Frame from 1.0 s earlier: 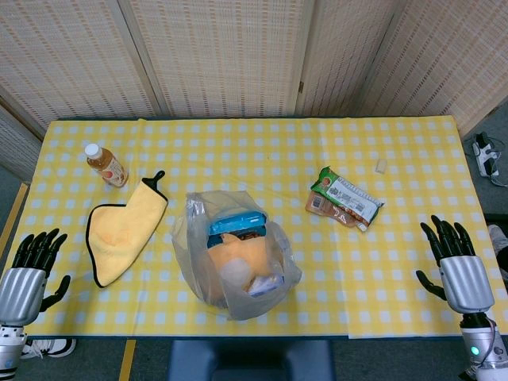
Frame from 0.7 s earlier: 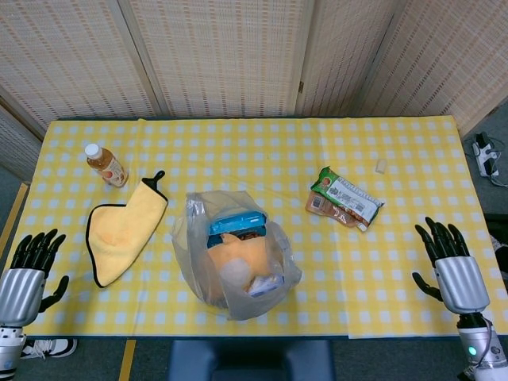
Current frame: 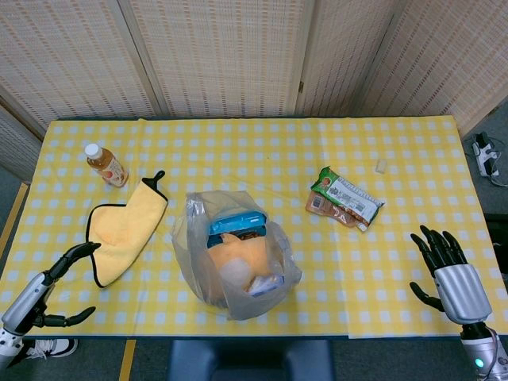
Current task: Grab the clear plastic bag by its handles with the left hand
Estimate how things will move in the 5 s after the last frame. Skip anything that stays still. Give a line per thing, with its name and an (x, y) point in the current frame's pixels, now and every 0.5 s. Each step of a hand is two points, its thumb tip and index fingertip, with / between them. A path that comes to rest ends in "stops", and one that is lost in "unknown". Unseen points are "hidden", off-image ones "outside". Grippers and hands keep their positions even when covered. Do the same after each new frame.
clear plastic bag with groceries: (236, 254) (236, 254) (236, 254) (236, 254) (239, 255) (242, 263) stops
left robot hand: (94, 309)/(100, 244) (103, 306)/(133, 233) (119, 289)/(150, 213) (141, 282)/(176, 207) (168, 302)/(212, 230) (190, 318)/(244, 252) (207, 320)/(260, 261) (217, 313)/(277, 253) (225, 311)/(288, 252) (237, 298)/(300, 241) (242, 281)/(287, 229)
right robot hand: (411, 283)/(411, 235) (414, 281)/(416, 232) (414, 280)/(415, 231) (416, 279)/(418, 230) (418, 281)/(419, 232) (417, 283)/(418, 233) (417, 283)/(418, 233) (420, 283)/(421, 233) (422, 284)/(424, 233) (424, 284)/(427, 233) (425, 284)/(428, 233)

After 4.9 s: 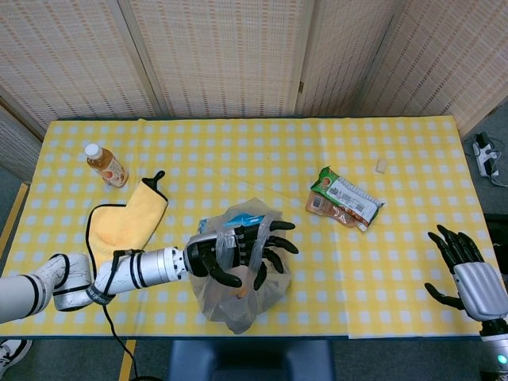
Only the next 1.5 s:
clear plastic bag with groceries: (241, 265) (240, 264) (234, 258) (226, 252)
left robot hand: (240, 284)/(294, 226) (248, 268)/(256, 240) (235, 251)/(239, 228) (225, 237)/(229, 210)
right robot hand: (425, 284)/(429, 233) (423, 286)/(425, 235) (420, 287)/(421, 236) (417, 289)/(417, 238)

